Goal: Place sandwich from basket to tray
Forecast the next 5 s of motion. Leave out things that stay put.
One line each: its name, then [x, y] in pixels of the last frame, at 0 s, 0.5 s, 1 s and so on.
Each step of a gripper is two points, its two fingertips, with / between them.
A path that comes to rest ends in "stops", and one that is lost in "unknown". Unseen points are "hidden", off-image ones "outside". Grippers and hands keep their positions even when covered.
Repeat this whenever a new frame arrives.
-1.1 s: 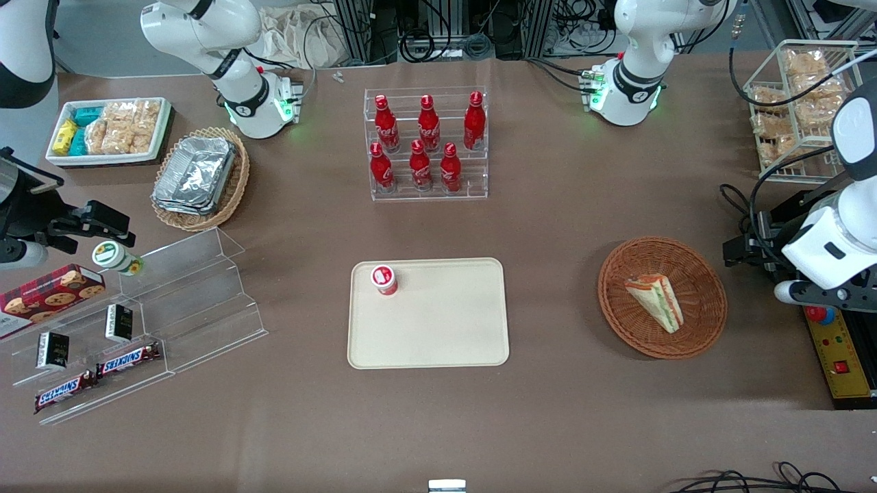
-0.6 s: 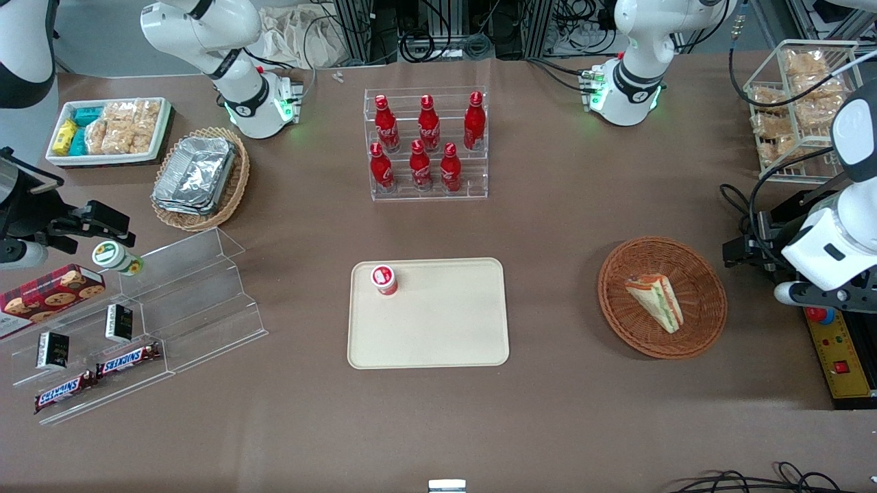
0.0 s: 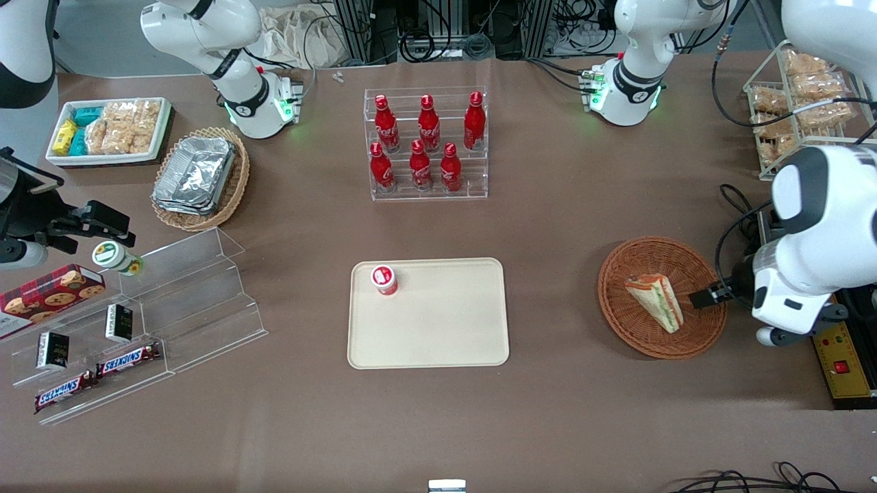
wrapped triangular sandwich: [656, 300] [656, 300] [656, 300] [656, 300] [659, 300] [665, 299] [665, 296] [622, 294] [552, 300] [505, 308] [487, 312]
gripper: [693, 303]/[733, 285] [671, 308]/[699, 281] [657, 305]/[683, 279] [648, 300]/[673, 275] [649, 299]/[667, 280] [657, 296]/[665, 288] [669, 288]/[675, 284] [612, 275]/[620, 273] [540, 278]/[547, 278] [493, 292]/[500, 292] [485, 300]/[491, 300]

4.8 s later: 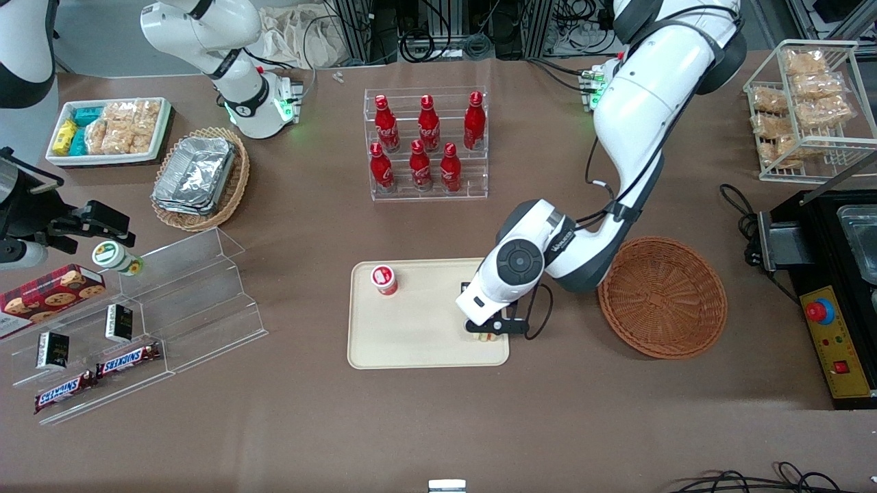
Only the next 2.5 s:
gripper: [482, 298]/[489, 298] [482, 301]/[494, 301] [468, 308]/[505, 307] [499, 324]/[542, 319] [568, 300]/[613, 288] [671, 259]/[717, 251]

